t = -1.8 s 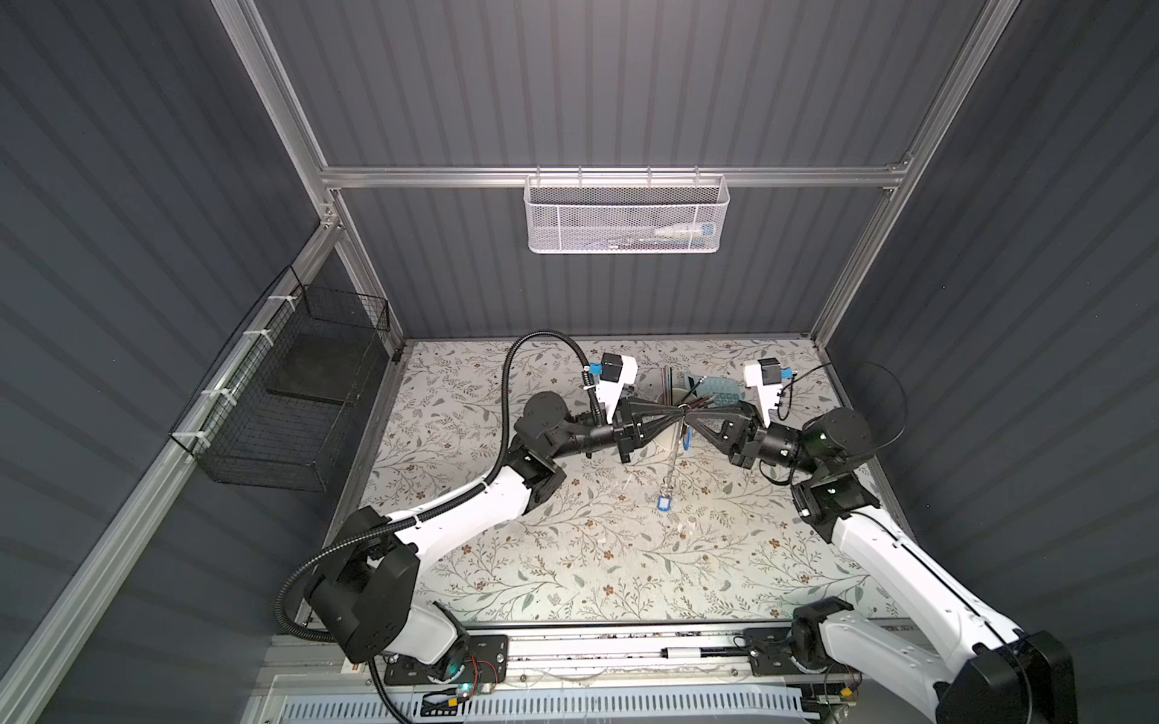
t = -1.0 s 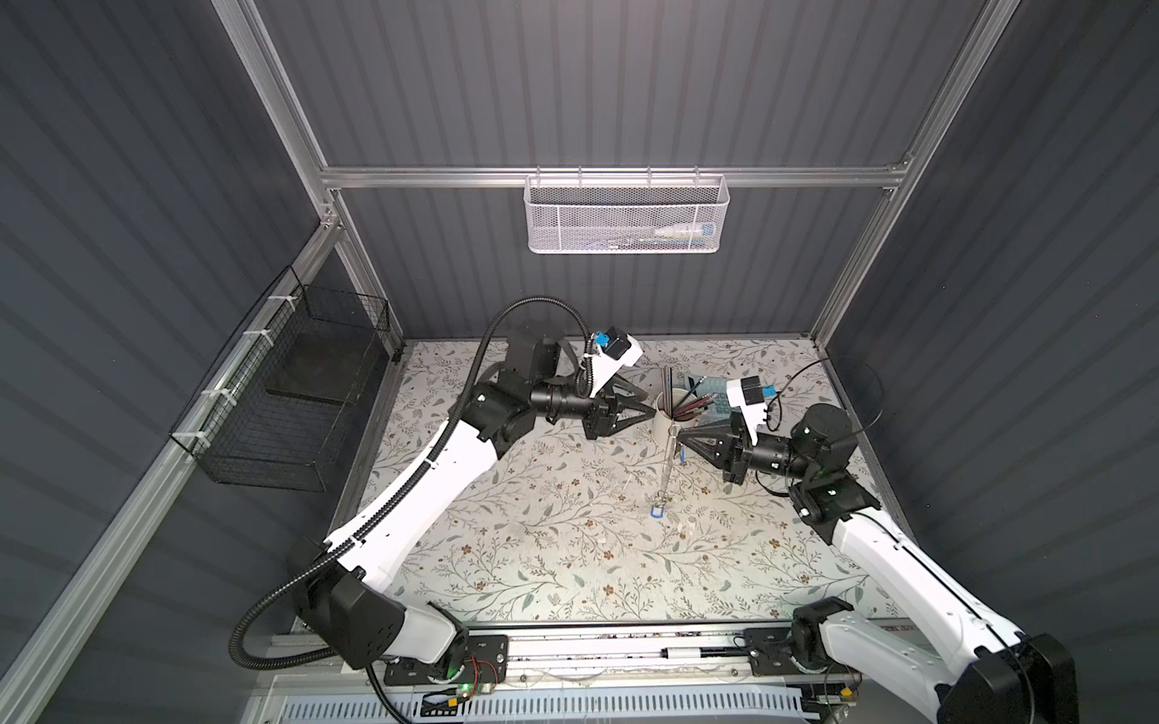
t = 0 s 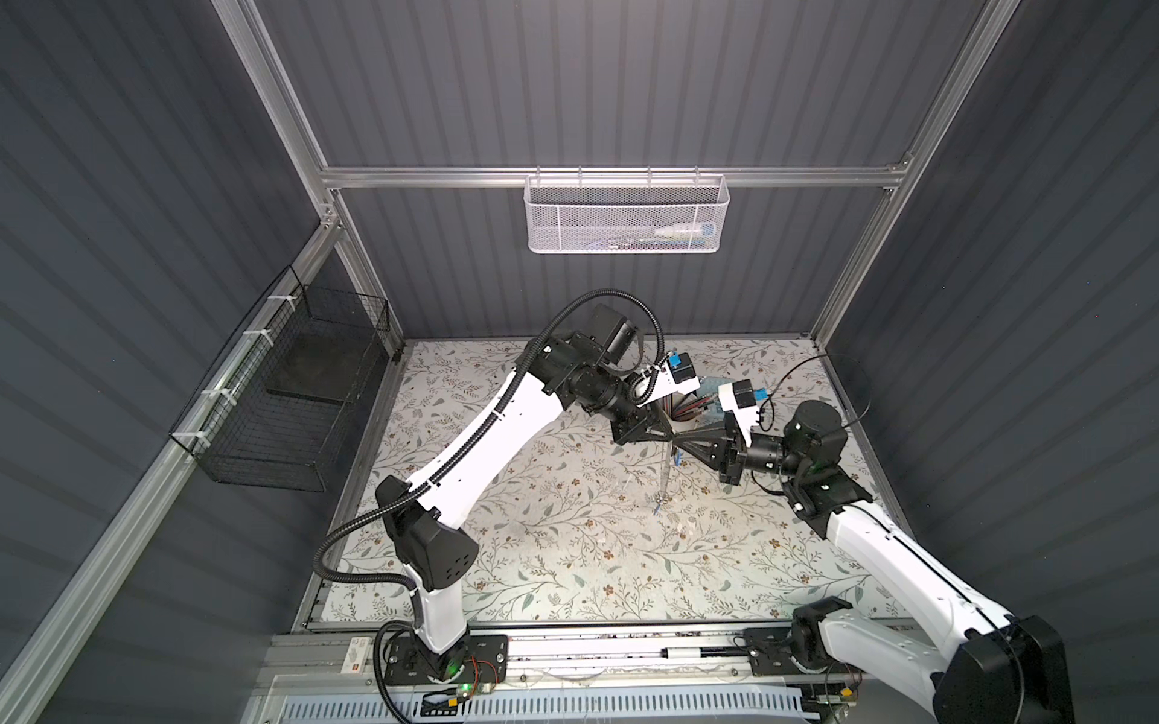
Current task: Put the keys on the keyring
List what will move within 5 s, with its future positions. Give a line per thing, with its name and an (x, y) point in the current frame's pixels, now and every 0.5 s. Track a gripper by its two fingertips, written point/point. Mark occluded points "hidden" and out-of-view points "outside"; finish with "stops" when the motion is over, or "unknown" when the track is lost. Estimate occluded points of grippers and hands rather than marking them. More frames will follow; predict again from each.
large flat metal keyring plate: (666, 467) (666, 463) (665, 462) (674, 440) (677, 441) (678, 440) (673, 440) stops
blue-headed key: (675, 456) (678, 452) hidden hidden hidden (690, 425) (690, 425) hidden (688, 427) hidden hidden
blue key tag: (657, 507) (657, 504) (656, 512) (668, 478) (668, 490) (672, 486) (656, 491) (643, 491) (663, 481) (651, 493) (653, 489)
robot's left gripper: (669, 431)/(671, 439) (672, 436)/(672, 436) (667, 435)/(667, 436) (674, 415)/(674, 416) (681, 405)/(682, 405) stops
robot's right gripper: (674, 440)/(674, 439) (674, 439)/(674, 438) (700, 415)/(704, 407) (707, 414)/(712, 406) (700, 403)/(700, 398) (693, 402)/(693, 402) (695, 407)/(695, 406) (684, 417)/(684, 417) (709, 409)/(713, 405) (691, 413)/(690, 406) (686, 413)/(686, 412)

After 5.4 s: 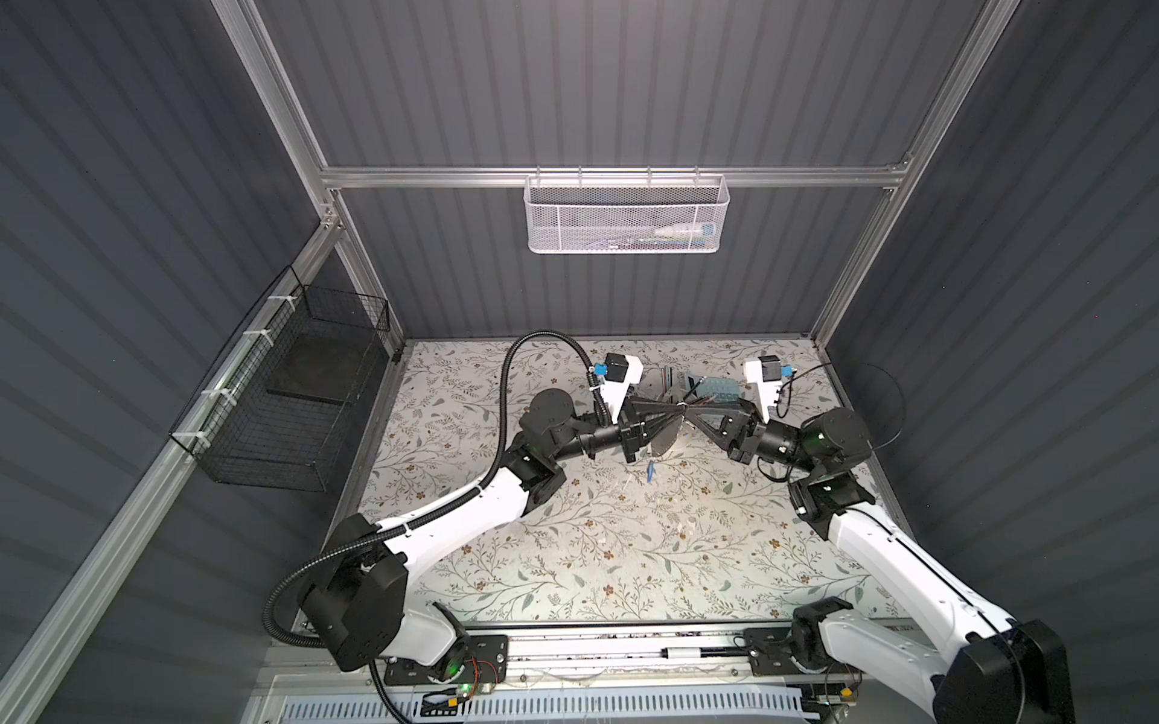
large flat metal keyring plate: (665, 431) (663, 453) (661, 453) (667, 454) (667, 457) (666, 458) (664, 458) (661, 452) stops
blue-headed key: hidden (677, 433) (677, 431) hidden hidden hidden (672, 440) (676, 430) (685, 416) stops
blue key tag: (650, 471) (639, 505) (657, 502) (662, 496) (651, 506) (657, 510) (661, 501) (655, 502) (661, 500) (663, 481) (658, 502)
robot's left gripper: (683, 410)/(683, 411) (648, 408)/(661, 427) (639, 400)/(651, 423) (664, 401)/(671, 419) (671, 418)/(674, 427) (674, 424)/(674, 425) (667, 429)/(668, 429) (662, 424)/(663, 424) (673, 405)/(673, 406) stops

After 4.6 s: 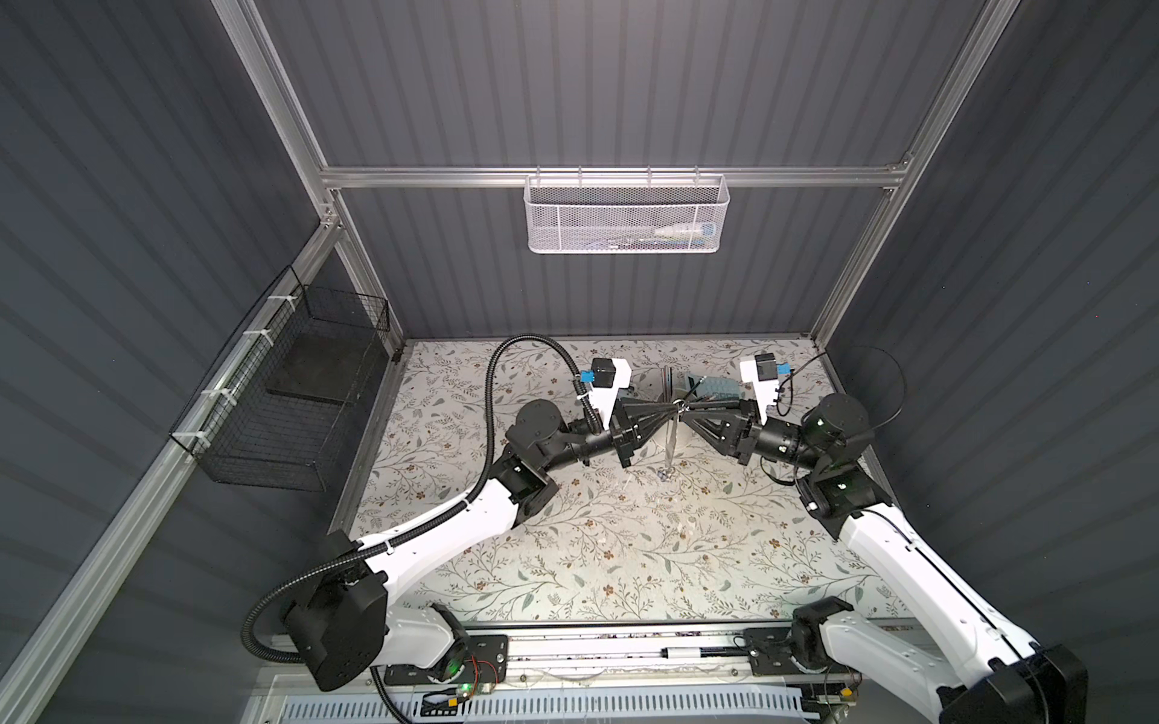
blue-headed key: (685, 409) (686, 409) (685, 413) (680, 420) (676, 429) (678, 433) stops
blue key tag: (663, 476) (657, 509) (652, 512) hidden (656, 489) (645, 467) (637, 452) (642, 467) (673, 494) (639, 477) (670, 504)
robot's right gripper: (683, 416)/(685, 408) (681, 417)/(681, 416) (668, 421)/(668, 421) (667, 420)/(667, 420) (685, 422)/(690, 415) (716, 405)/(725, 396) (696, 411)/(696, 402) (687, 411)/(687, 405) (683, 412)/(683, 409) stops

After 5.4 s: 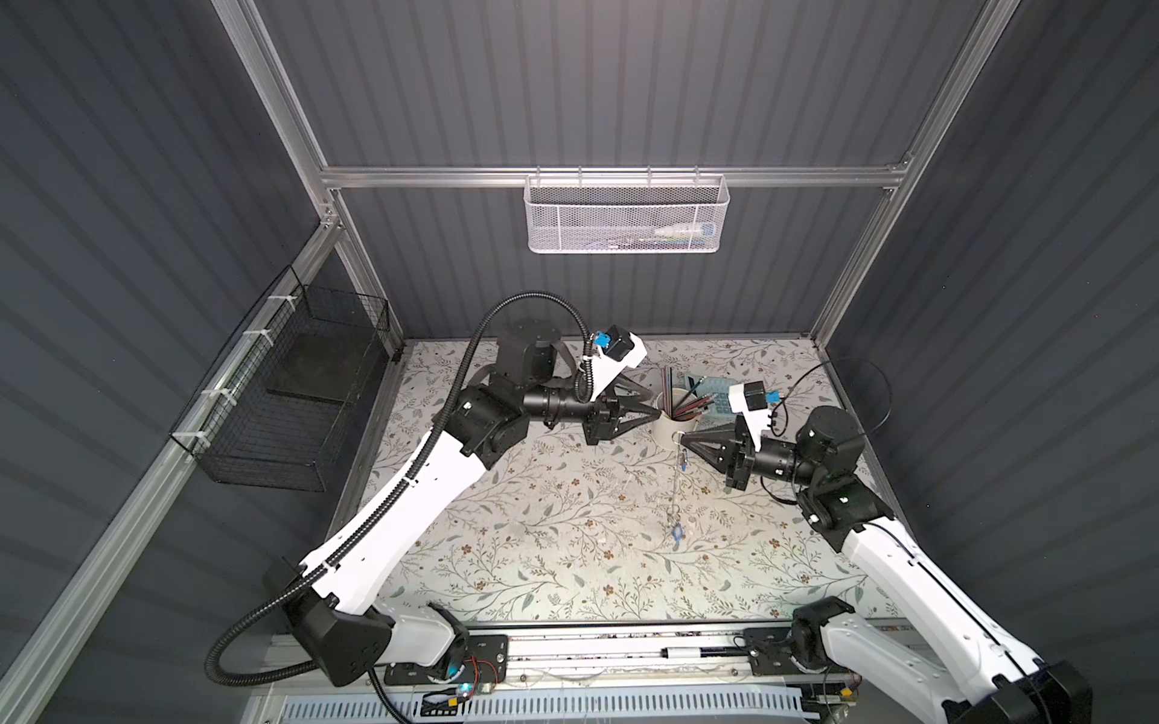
blue-headed key: (683, 458) hidden hidden hidden hidden hidden (686, 452) (693, 443) stops
blue key tag: (677, 534) (646, 491) (676, 526) (649, 507) (660, 532) (672, 532) (657, 501) (658, 499) (670, 529) (655, 505) (651, 523)
robot's left gripper: (652, 397)/(659, 414) (670, 432)/(674, 446) (670, 436)/(672, 448) (674, 440)/(676, 453) (678, 450)/(678, 451) (677, 448)/(677, 448) (677, 443)/(677, 444) (688, 434)/(688, 435) stops

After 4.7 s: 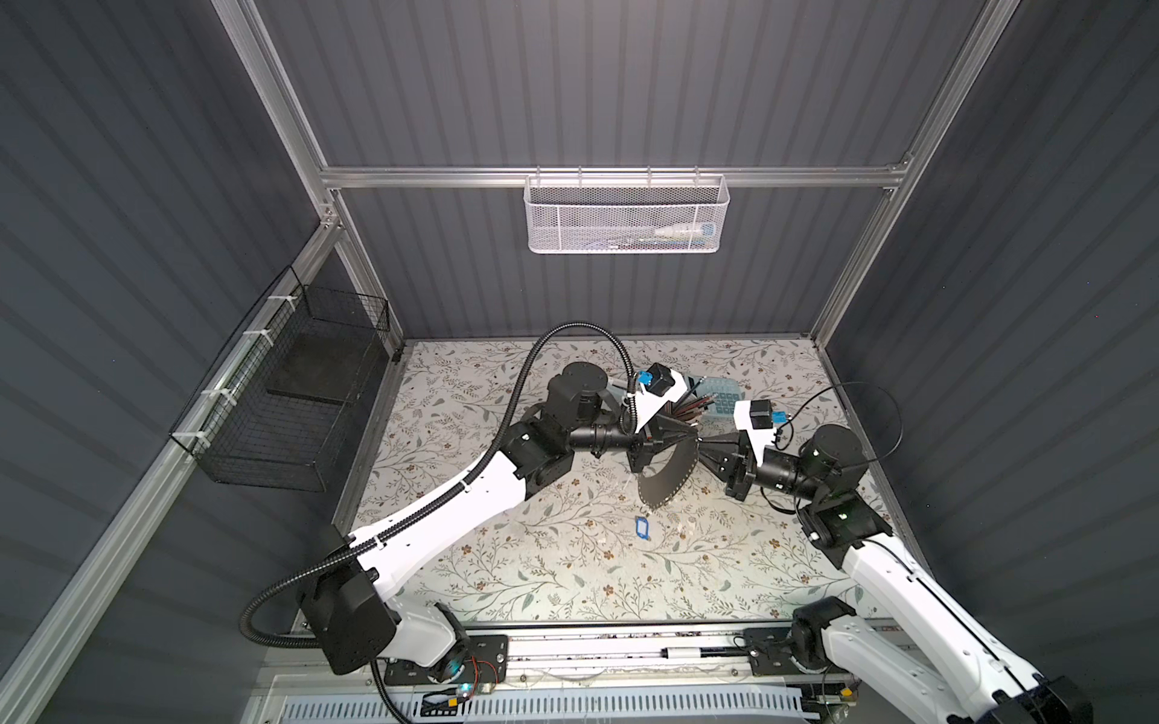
blue-headed key: (699, 440) (699, 440) (699, 440) (698, 440) (697, 440) (695, 440) (694, 441) (694, 442) (690, 448) (688, 454) (695, 466)
blue key tag: (641, 527) (658, 520) (672, 513) (678, 509) (669, 511) (666, 516) (670, 517) (674, 518) (672, 515) (669, 510) (672, 523)
robot's right gripper: (685, 446)/(686, 444) (685, 444)/(686, 442) (688, 444)/(689, 442) (690, 446)/(692, 443) (693, 447)/(694, 443) (693, 443)/(693, 442) (698, 443)/(699, 441) (694, 449)/(696, 445) (697, 454)/(713, 434) (715, 437)/(745, 426) (699, 456)/(727, 444)

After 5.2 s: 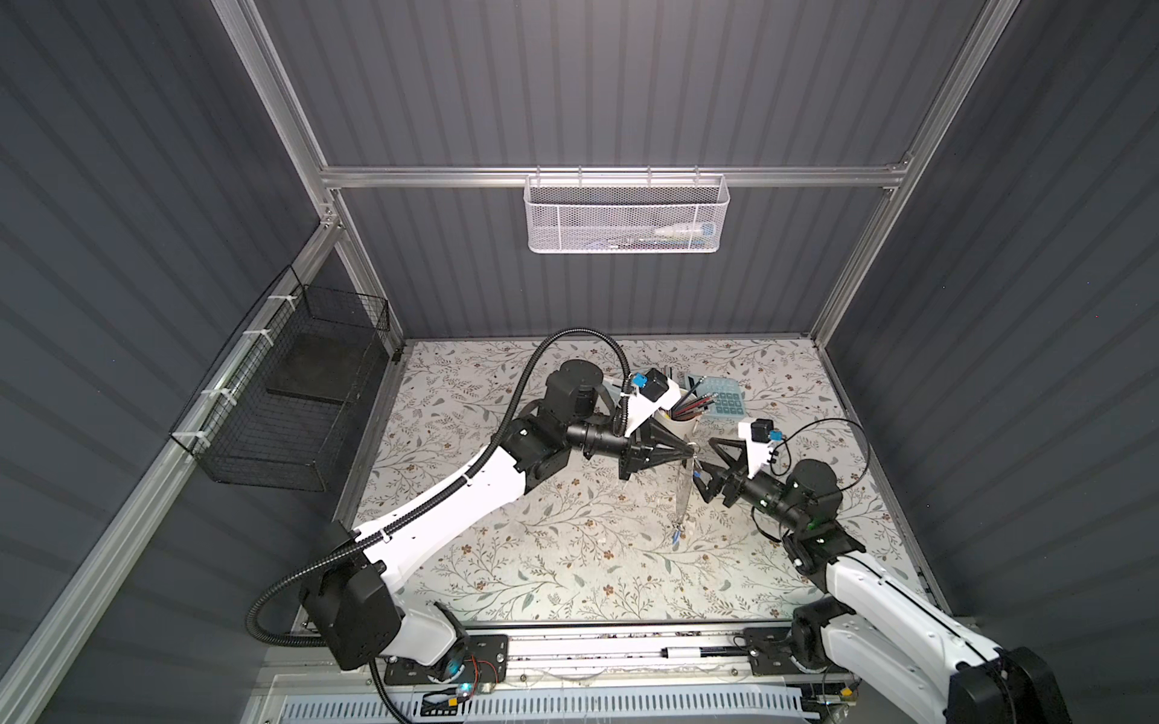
large flat metal keyring plate: (685, 485) (687, 480) (689, 475) (692, 476) (690, 478) (702, 463) (707, 442) (685, 446) (674, 447) (670, 452) (666, 454)
blue-headed key: (699, 472) (699, 471) (699, 469) (703, 475) (703, 481) (696, 468) (684, 450) hidden hidden (630, 469) hidden
blue key tag: (675, 534) (674, 523) (672, 513) (685, 513) (690, 522) (690, 516) (701, 497) hidden (723, 496) (702, 494) (703, 498)
robot's left gripper: (691, 452)/(691, 452) (694, 454)/(694, 455) (695, 458)/(695, 459) (695, 458)/(695, 459) (689, 459)/(689, 460) (675, 455)/(676, 456) (646, 448)/(651, 462) (620, 423)/(635, 449) (620, 427)/(635, 457) (635, 425)/(645, 448) (651, 443)/(655, 453)
robot's right gripper: (685, 460)/(710, 442) (673, 460)/(694, 433) (677, 454)/(690, 436) (685, 447)/(693, 437) (697, 453)/(704, 445) (706, 454)/(713, 447) (733, 417)/(744, 412) (713, 430)/(722, 422) (704, 425)/(712, 417) (698, 430)/(706, 421) (695, 431)/(702, 422)

